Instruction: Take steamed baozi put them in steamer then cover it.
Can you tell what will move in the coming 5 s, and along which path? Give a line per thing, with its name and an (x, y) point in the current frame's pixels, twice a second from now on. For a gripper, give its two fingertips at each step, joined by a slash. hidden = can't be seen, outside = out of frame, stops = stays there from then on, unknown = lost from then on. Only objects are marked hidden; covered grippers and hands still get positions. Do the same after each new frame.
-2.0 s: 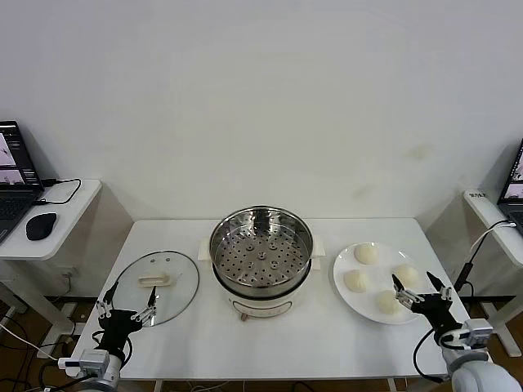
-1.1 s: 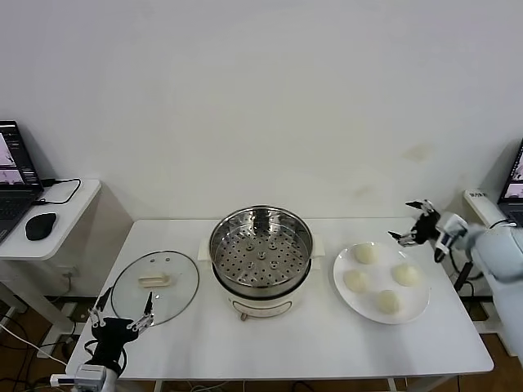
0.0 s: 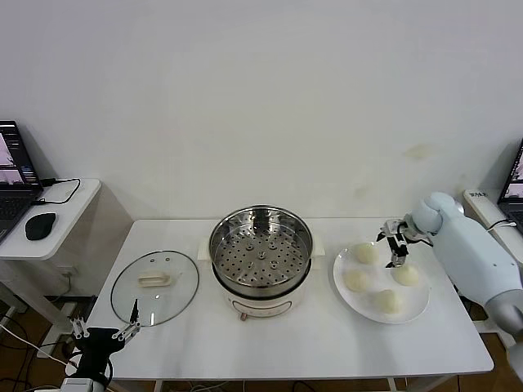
white baozi: (366, 253) (366, 253) (366, 253) (366, 252) (368, 245) (355, 232) (320, 211) (288, 204) (268, 215) (255, 222) (253, 229)
robot's left gripper: (94, 295)/(136, 299) (94, 297)/(136, 301) (97, 299)/(139, 302) (99, 299)/(140, 303) (101, 300)/(142, 304) (103, 297)/(143, 301) (100, 294)/(142, 298) (99, 299)/(142, 303) (101, 301)/(143, 305) (102, 305)/(144, 309) (103, 307)/(144, 310)
robot's right gripper: (376, 239)/(382, 264) (371, 241)/(377, 266) (369, 241)/(374, 266) (368, 243)/(371, 263) (371, 241)/(373, 256) (359, 208)/(362, 224) (305, 188)/(316, 203) (273, 201)/(290, 210) (258, 212)/(276, 218) (248, 221)/(265, 226) (248, 226)/(265, 232)

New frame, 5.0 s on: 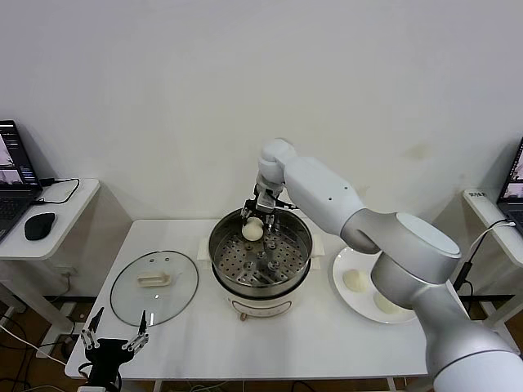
white baozi: (355, 280) (355, 280) (355, 280) (355, 280) (355, 280) (355, 280) (355, 280) (355, 280) (355, 280) (356, 278) (356, 256)
robot's left gripper: (103, 307)/(144, 310) (104, 306)/(145, 310) (107, 301)/(148, 304) (113, 295)/(153, 300) (118, 294)/(158, 300) (116, 299)/(156, 304) (115, 302)/(155, 307) (116, 303)/(155, 309) (116, 306)/(154, 311) (115, 305)/(154, 310) (113, 300)/(152, 305)
robot's right gripper: (248, 226)/(265, 232) (248, 222)/(273, 231) (255, 199)/(280, 216) (311, 180)/(322, 208) (362, 217)/(367, 245) (364, 250)/(369, 277) (359, 262)/(363, 289) (358, 264)/(362, 290) (357, 267)/(361, 293) (359, 268)/(362, 288) (360, 241)/(363, 262)

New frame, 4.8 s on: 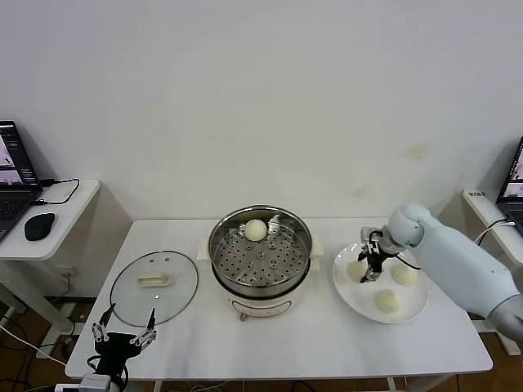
white baozi: (359, 271) (351, 234) (303, 228) (264, 233) (243, 245) (236, 252) stops
robot's left gripper: (115, 303)/(154, 308) (111, 294)/(150, 299) (107, 288)/(148, 293) (102, 283)/(144, 288) (103, 283)/(145, 287) (105, 281)/(147, 285) (106, 281)/(149, 285) (114, 284)/(155, 289) (115, 296)/(156, 300) (114, 300)/(155, 304) (116, 302)/(156, 306)
robot's right gripper: (361, 258)/(363, 277) (346, 216)/(350, 237) (297, 212)/(301, 234) (257, 228)/(262, 249) (241, 238)/(244, 258) (238, 237)/(242, 261) (262, 216)/(268, 242) (344, 218)/(352, 246) (380, 258)/(390, 286) (380, 275)/(391, 303) (385, 284)/(395, 311)

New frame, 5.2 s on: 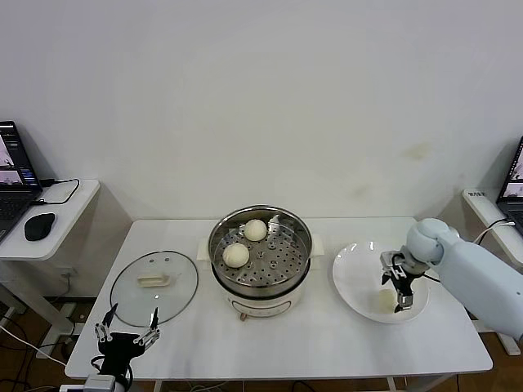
white baozi: (388, 301) (389, 299) (390, 296) (355, 254) (315, 209) (280, 228) (267, 250) (261, 266) (259, 273) stops
robot's left gripper: (117, 303)/(156, 307) (118, 304)/(157, 308) (121, 304)/(159, 309) (121, 300)/(160, 304) (113, 297)/(153, 300) (107, 296)/(149, 299) (104, 294)/(147, 297) (104, 294)/(146, 297) (105, 295)/(147, 297) (107, 293)/(149, 296) (114, 294)/(155, 298)
robot's right gripper: (385, 287)/(396, 314) (387, 289)/(396, 314) (391, 292)/(395, 305) (368, 243)/(373, 255) (310, 204)/(319, 216) (275, 227)/(289, 234) (260, 250)/(276, 253) (253, 269)/(268, 270) (252, 273)/(272, 275) (247, 248)/(279, 255) (301, 204)/(323, 230)

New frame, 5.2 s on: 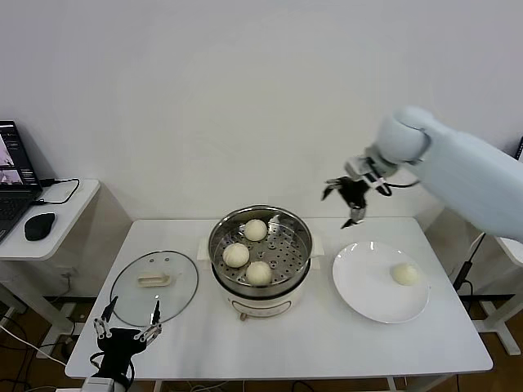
white baozi: (404, 274) (404, 274) (404, 274) (404, 274) (399, 268) (391, 256) (383, 245) (354, 236) (313, 229) (280, 225) (282, 232)
robot's left gripper: (116, 296)/(157, 300) (119, 301)/(159, 306) (118, 305)/(158, 310) (121, 306)/(160, 311) (122, 308)/(160, 313) (124, 308)/(163, 313) (127, 305)/(165, 310) (114, 294)/(154, 299) (106, 285)/(147, 289) (104, 281)/(145, 286) (104, 281)/(145, 285)
robot's right gripper: (329, 201)/(345, 229) (384, 227)/(394, 254) (400, 254)/(409, 279) (404, 261)/(412, 286) (403, 262)/(411, 288) (404, 266)/(409, 283) (397, 248)/(401, 264) (347, 216)/(350, 233) (302, 205)/(304, 222) (280, 221)/(283, 238) (285, 235)/(288, 251)

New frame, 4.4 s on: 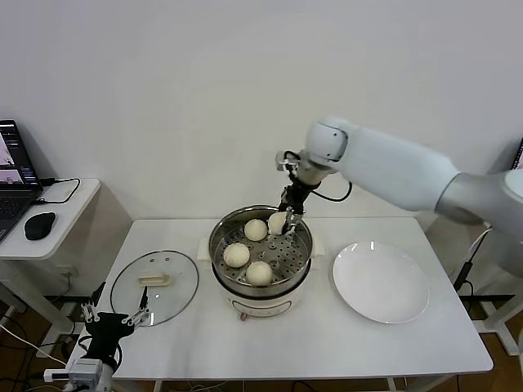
white baozi: (279, 223) (282, 231) (284, 239) (286, 247) stops
robot's left gripper: (106, 281)/(146, 286) (103, 281)/(144, 285) (106, 281)/(146, 285) (108, 278)/(149, 282) (110, 275)/(151, 275) (118, 270)/(159, 272) (114, 262)/(154, 270) (138, 258)/(159, 277) (150, 262)/(154, 282) (146, 264)/(148, 284) (149, 263)/(150, 283)
robot's right gripper: (282, 217)/(285, 234) (283, 233)/(287, 249) (287, 233)/(291, 253) (293, 209)/(294, 236) (320, 158)/(304, 185) (390, 178)/(360, 192) (420, 249)/(389, 250) (432, 277)/(400, 274) (432, 286)/(400, 282) (434, 290)/(401, 285) (437, 295)/(405, 289)

